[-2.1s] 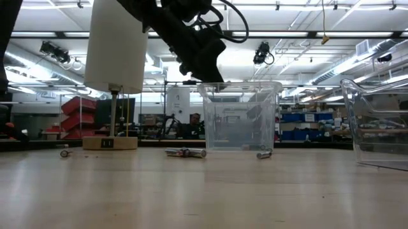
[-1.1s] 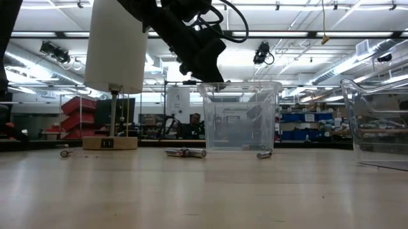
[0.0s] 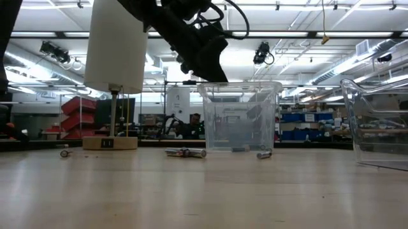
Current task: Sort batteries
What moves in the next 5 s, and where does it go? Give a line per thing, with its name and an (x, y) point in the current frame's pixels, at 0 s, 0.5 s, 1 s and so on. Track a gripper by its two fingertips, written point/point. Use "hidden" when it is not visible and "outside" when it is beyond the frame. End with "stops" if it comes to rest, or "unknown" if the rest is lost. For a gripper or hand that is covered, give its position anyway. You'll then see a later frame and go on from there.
robot's left gripper: (224, 84)/(227, 83) (229, 48)/(232, 46) (165, 43)/(165, 40) (106, 35)/(106, 35) (10, 10)/outside outside outside outside outside outside outside

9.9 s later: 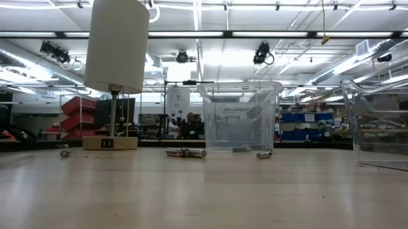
black and copper battery: hidden hidden hidden hidden (36, 36) (123, 9) (178, 14) (217, 30) (221, 74) (224, 89) (224, 97)
robot's left gripper: outside outside outside outside (62, 31)/(62, 29) outside (192, 11)/(193, 11) (225, 21)/(226, 20) (228, 72)/(229, 71) (230, 87)/(231, 87) (230, 93)/(232, 93)

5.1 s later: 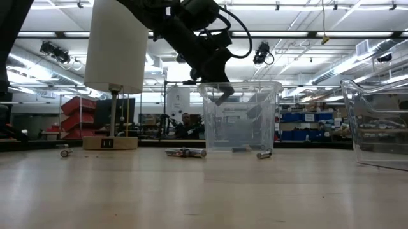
black and copper battery: (224, 98) (224, 98) (224, 98) (224, 98) (224, 98) (223, 98) (227, 113) (238, 149) stops
robot's left gripper: (230, 93)/(232, 93) (230, 93)/(232, 93) (230, 93)/(232, 93) (230, 93)/(232, 93) (230, 93)/(232, 93) (230, 93)/(232, 93) (228, 94)/(231, 94) (232, 88)/(235, 88) (225, 38)/(227, 35) (164, 39)/(162, 34) (87, 61)/(86, 62)

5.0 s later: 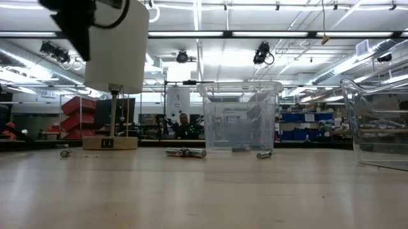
robot's left gripper: (87, 61)/(86, 62) (47, 87)/(47, 87) (52, 107)/(52, 107) (54, 115)/(54, 115) (53, 122)/(53, 122) (60, 132)/(60, 132) (64, 132)/(64, 132) (62, 136)/(62, 136) (61, 138)/(61, 138) (61, 143)/(61, 143) (65, 149)/(65, 149)

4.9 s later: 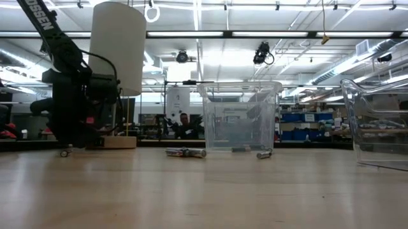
robot's left gripper: (65, 146)/(65, 146) (69, 146)/(69, 146) (67, 134)/(67, 134) (65, 140)/(65, 140) (66, 141)/(66, 141) (67, 142)/(67, 142) (66, 143)/(66, 143) (65, 143)/(65, 143) (66, 149)/(66, 149) (58, 137)/(58, 137) (61, 141)/(61, 141)

